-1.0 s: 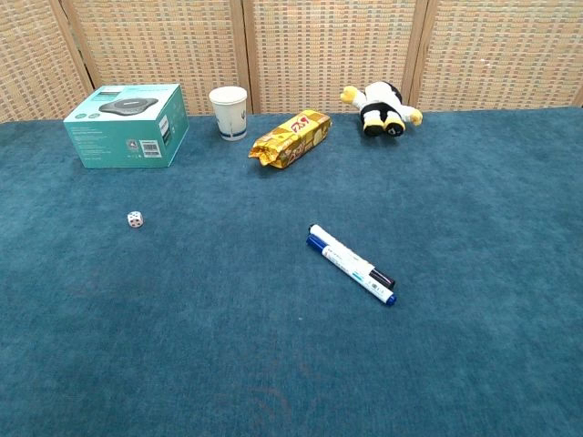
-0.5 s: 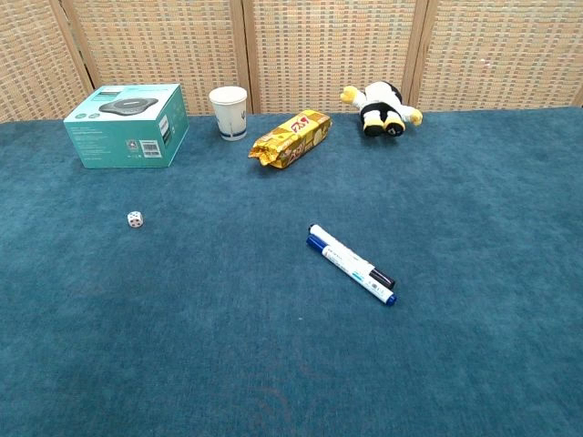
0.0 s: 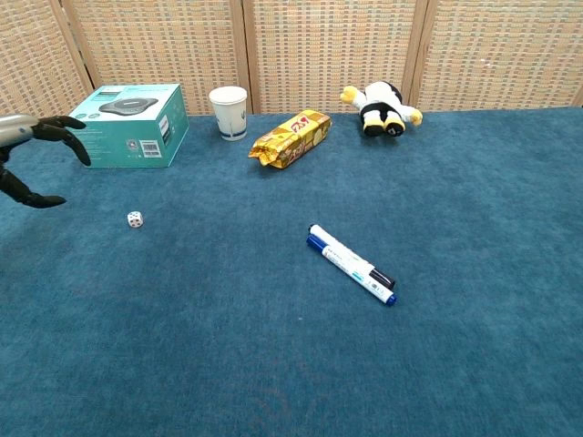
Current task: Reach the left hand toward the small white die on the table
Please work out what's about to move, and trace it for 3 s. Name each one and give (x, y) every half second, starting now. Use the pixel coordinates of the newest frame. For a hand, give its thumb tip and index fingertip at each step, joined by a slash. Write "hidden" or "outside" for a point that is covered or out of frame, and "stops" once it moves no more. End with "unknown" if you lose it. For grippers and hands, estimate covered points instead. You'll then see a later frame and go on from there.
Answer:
small white die: (135, 219) (135, 219) (135, 219) (136, 218) (134, 200) (132, 153) (158, 218)
left robot hand: (65, 200)/(88, 164) (114, 212)/(122, 196) (125, 223)/(133, 208) (132, 218)/(139, 211) (131, 201)/(139, 193) (113, 123)/(115, 103) (89, 64)/(56, 1)

